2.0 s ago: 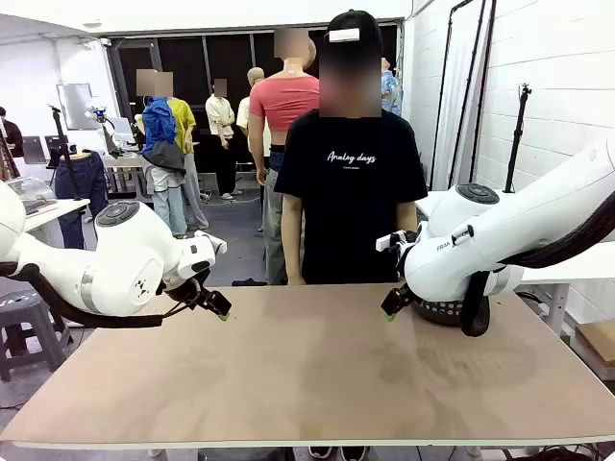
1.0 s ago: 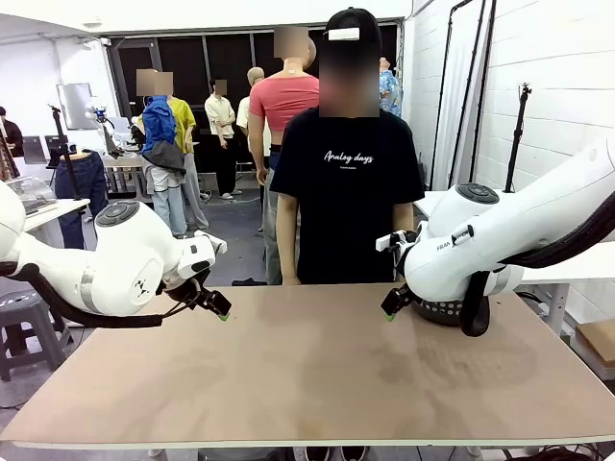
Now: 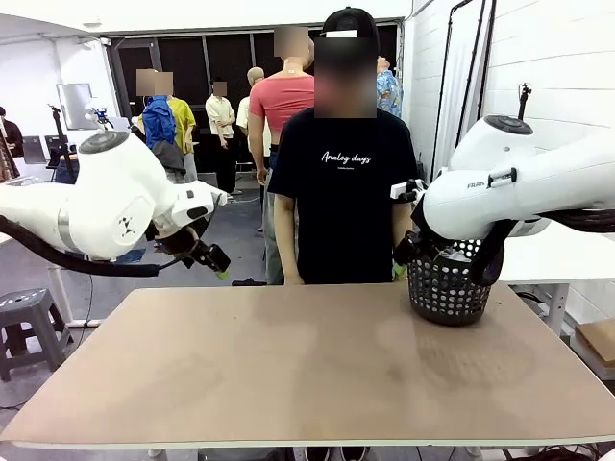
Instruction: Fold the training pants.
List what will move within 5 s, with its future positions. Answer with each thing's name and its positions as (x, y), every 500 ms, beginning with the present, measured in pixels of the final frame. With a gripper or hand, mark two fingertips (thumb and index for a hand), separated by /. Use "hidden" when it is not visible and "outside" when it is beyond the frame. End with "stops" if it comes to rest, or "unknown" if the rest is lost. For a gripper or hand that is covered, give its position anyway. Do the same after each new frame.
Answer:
gray drawstring training pants: (450, 280) (450, 280) (450, 280) (450, 281) (450, 281) (451, 272) (448, 215) (400, 136) (309, 154) (297, 185) (290, 207)
hand on the left: (305, 295)/(299, 308) (317, 285)/(311, 299) (384, 225)/(385, 239) (450, 238)/(461, 242) (456, 252)/(460, 260) (459, 252)/(457, 264) (439, 190)/(441, 203) (377, 125)/(380, 139) (291, 151)/(295, 163) (291, 173)/(296, 184) (285, 186)/(288, 197)
hand on the right: (397, 288)/(403, 302) (396, 288)/(402, 302) (397, 287)/(403, 300) (398, 285)/(403, 298) (397, 286)/(402, 298) (396, 286)/(402, 299) (396, 286)/(401, 299) (395, 286)/(401, 298) (386, 276)/(391, 289) (345, 228)/(347, 243) (320, 196)/(320, 213)
robot's left gripper: (223, 276)/(192, 264) (218, 262)/(186, 251) stops
robot's right gripper: (428, 258)/(398, 270) (424, 244)/(395, 257) stops

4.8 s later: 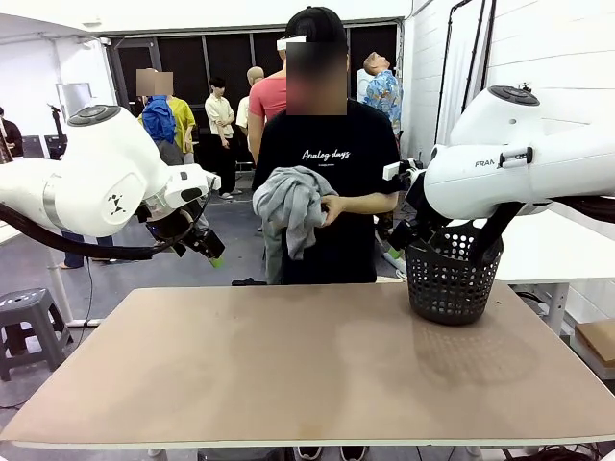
gray drawstring training pants: (290, 204) (291, 212) (291, 219) (289, 226) (295, 231) (312, 245) (313, 262) (314, 281) (311, 267) (303, 206) (306, 198)
hand on the left: (290, 185)/(296, 197) (276, 187)/(276, 198) (263, 188)/(256, 198) (254, 191)/(243, 201) (273, 190)/(265, 205) (302, 182)/(298, 197) (309, 192)/(309, 202) (285, 213)/(286, 223) (259, 194)/(262, 207) (229, 117)/(236, 135) (229, 99)/(235, 117)
hand on the right: (320, 199)/(320, 216) (321, 193)/(321, 208) (322, 186)/(322, 199) (324, 172)/(322, 182) (318, 154)/(313, 164) (314, 179)/(306, 190) (331, 195)/(323, 206) (346, 212)/(342, 224) (358, 188)/(353, 199) (363, 103)/(355, 108) (364, 87)/(358, 95)

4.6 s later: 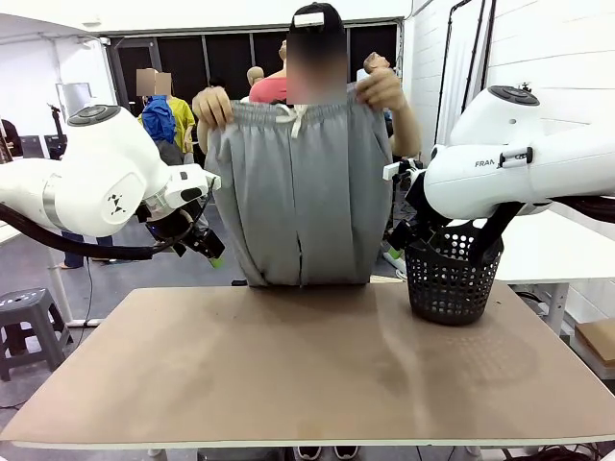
gray drawstring training pants: (302, 194) (307, 198) (312, 203) (317, 207) (325, 219) (332, 230) (344, 229) (322, 207) (325, 212) (325, 210) (310, 184)
hand on the left: (223, 102)/(231, 121) (231, 99)/(236, 116) (239, 96)/(242, 111) (247, 93)/(248, 107) (277, 101)/(280, 114) (307, 109)/(311, 122) (307, 137)/(322, 138) (281, 84)/(275, 104) (293, 100)/(296, 118) (310, 96)/(310, 112) (314, 62)/(314, 78)
hand on the right: (364, 85)/(356, 90) (365, 87)/(359, 96) (365, 89)/(362, 101) (365, 90)/(365, 107) (347, 100)/(348, 119) (330, 110)/(331, 131) (340, 109)/(336, 119) (357, 95)/(348, 112) (339, 99)/(333, 113) (331, 124)/(327, 135) (346, 230)/(354, 244)

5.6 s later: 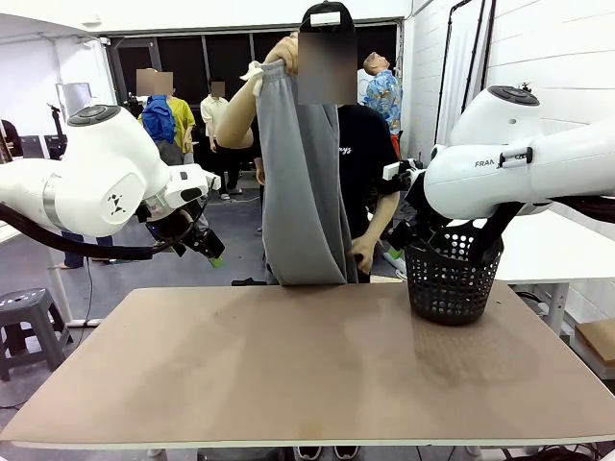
gray drawstring training pants: (304, 182) (305, 192) (310, 207) (307, 218) (304, 229) (300, 219) (297, 209) (298, 204) (308, 202) (309, 210) (303, 224)
hand on the left: (299, 56)/(297, 74) (303, 77)/(299, 87) (310, 114)/(305, 130) (300, 138)/(299, 153) (304, 158)/(303, 174) (306, 140)/(304, 155) (295, 119)/(294, 135) (304, 114)/(301, 130) (327, 113)/(318, 133) (337, 121)/(316, 146) (338, 133)/(304, 164)
hand on the right: (349, 254)/(359, 269) (349, 135)/(346, 149) (326, 113)/(321, 125) (322, 143)/(313, 155) (320, 158)/(315, 169) (352, 160)/(358, 174) (373, 258)/(380, 268) (366, 281)/(373, 293) (381, 276)/(385, 287) (394, 272)/(396, 283) (399, 271)/(401, 282)

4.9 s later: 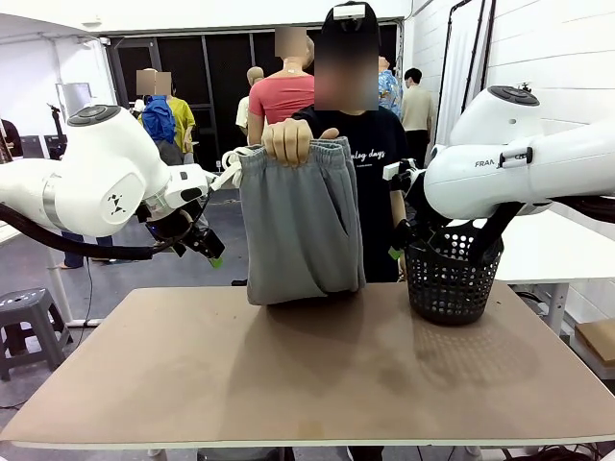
gray drawstring training pants: (303, 223) (303, 228) (305, 231) (306, 232) (307, 234) (305, 235) (307, 234) stops
hand on the left: (337, 132)/(304, 162) (341, 140)/(306, 171) (344, 146)/(308, 176) (347, 149)/(311, 179) (349, 152)/(313, 181) (348, 153)/(311, 184) (352, 155)/(315, 184) (350, 157)/(317, 185) (344, 162)/(318, 185) stops
robot's left gripper: (217, 264)/(184, 253) (217, 264)/(184, 253) (217, 264)/(184, 253) (204, 268)/(182, 246) (188, 279)/(183, 251) (188, 280)/(185, 252) (182, 285)/(187, 255) (181, 294)/(196, 263) (208, 272)/(216, 239) (235, 258)/(241, 223) (245, 250)/(246, 216)
robot's right gripper: (422, 241)/(393, 255) (422, 241)/(393, 255) (422, 241)/(393, 255) (436, 240)/(417, 262) (434, 245)/(430, 271) (434, 245)/(431, 271) (434, 248)/(436, 275) (426, 257)/(439, 284) (403, 252)/(414, 281) (379, 242)/(388, 272) (370, 236)/(376, 267)

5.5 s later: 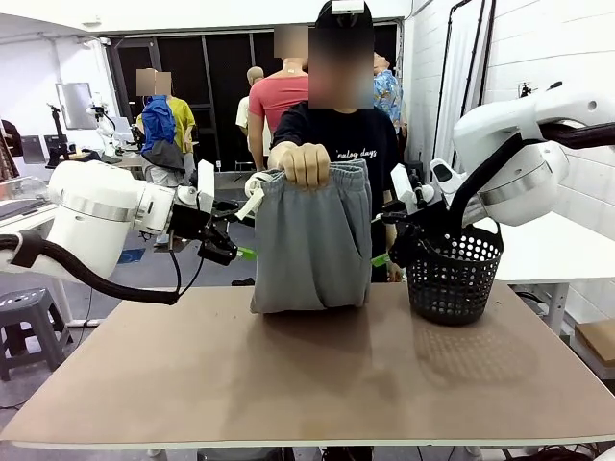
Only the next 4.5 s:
hand on the left: (341, 166)/(324, 184) (342, 166)/(326, 184) (344, 166)/(328, 184) (345, 166)/(330, 184) (345, 166)/(331, 184) (345, 166)/(331, 184) (349, 162)/(330, 183) (352, 159)/(328, 182) (356, 157)/(327, 184) (357, 156)/(326, 185)
robot's left gripper: (255, 256)/(258, 224) (256, 254)/(260, 224) (261, 251)/(263, 222) (273, 244)/(270, 218) (281, 243)/(277, 219) (287, 238)/(282, 214) (295, 228)/(289, 205) (295, 226)/(290, 205) (301, 218)/(298, 206) (299, 215)/(299, 213)
robot's right gripper: (367, 231)/(372, 262) (367, 230)/(372, 260) (364, 223)/(367, 254) (351, 215)/(353, 247) (348, 213)/(352, 245) (344, 205)/(348, 234) (342, 200)/(343, 227) (337, 201)/(338, 223) (331, 208)/(331, 218) (331, 210)/(331, 211)

